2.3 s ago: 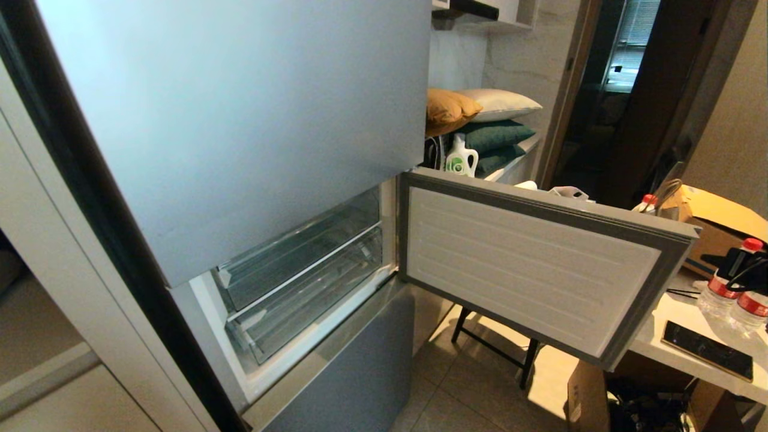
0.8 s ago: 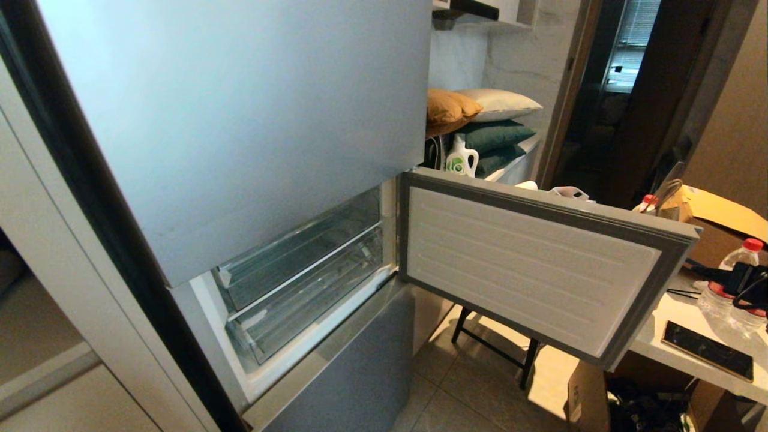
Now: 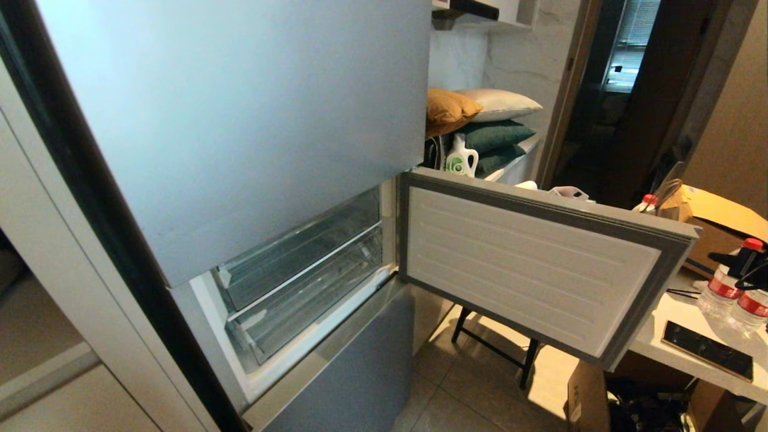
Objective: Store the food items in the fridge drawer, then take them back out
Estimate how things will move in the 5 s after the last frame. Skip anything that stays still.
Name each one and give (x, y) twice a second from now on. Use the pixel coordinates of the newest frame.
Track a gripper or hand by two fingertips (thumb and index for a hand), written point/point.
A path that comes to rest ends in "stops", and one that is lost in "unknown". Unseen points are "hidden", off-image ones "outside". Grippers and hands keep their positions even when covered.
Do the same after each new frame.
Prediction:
silver fridge compartment door: (536, 260) (536, 260) (536, 260) (536, 260) (536, 260) (536, 260) (537, 261) (538, 265) (538, 275) (534, 293) (507, 313)
human hand: outside outside outside outside outside outside outside outside outside (729, 149)/(706, 160) (698, 164)/(686, 173)
robot's right gripper: (715, 254)/(716, 254) (697, 257)/(698, 257) (690, 262)/(690, 263) (701, 265)/(702, 265) (718, 255)/(719, 255) (686, 252)/(686, 252) (681, 250)/(681, 251) (681, 258)/(682, 258) (676, 272)/(676, 272) (644, 285)/(644, 285) (588, 317)/(588, 317)

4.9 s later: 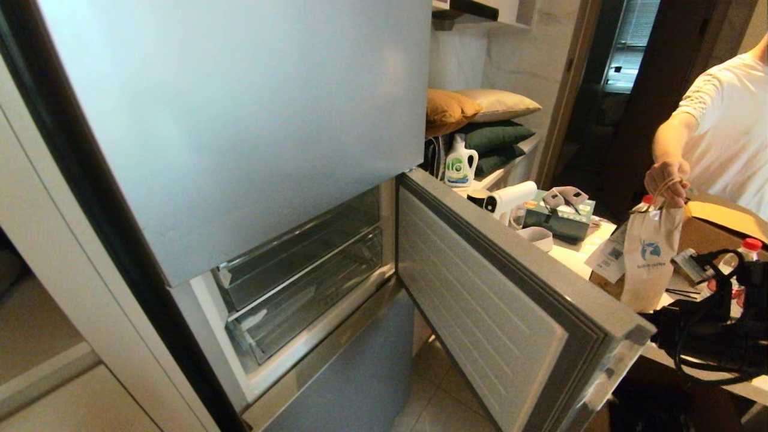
silver fridge compartment door: (516, 312) (447, 317) (382, 317) (395, 319) (379, 318) (344, 314) (316, 303) (307, 293) stops
paper bag with blue logo: (641, 256) (715, 127) hidden hidden hidden hidden hidden hidden hidden hidden hidden
human hand: (686, 186)/(674, 196) (764, 34)/(755, 40) outside outside outside outside outside outside outside outside outside
robot's right gripper: (595, 311)/(595, 311) (576, 333)/(577, 333) (513, 325)/(513, 325) (439, 318)/(440, 318) (407, 316)/(408, 316) (371, 288)/(371, 288) (341, 273)/(342, 273) (344, 286)/(344, 286) (424, 311)/(425, 310) (661, 367)/(662, 366) outside

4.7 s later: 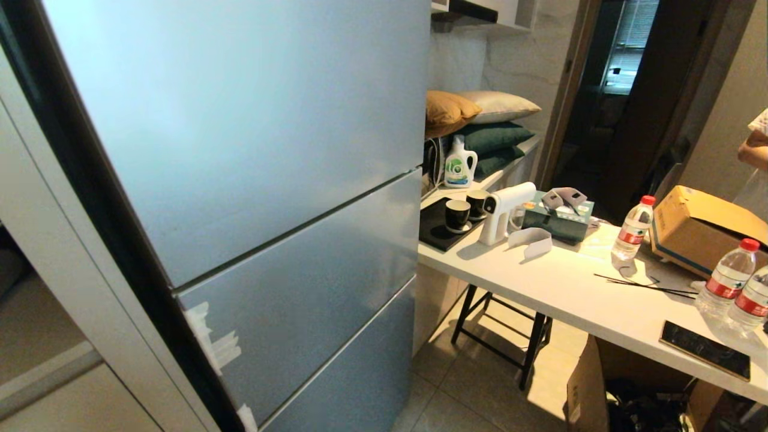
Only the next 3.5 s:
silver fridge compartment door: (307, 293) (307, 293) (307, 293) (309, 293) (350, 289) (467, 282) (589, 306) (662, 342)
robot's right gripper: (727, 424)/(728, 424) outside outside stops

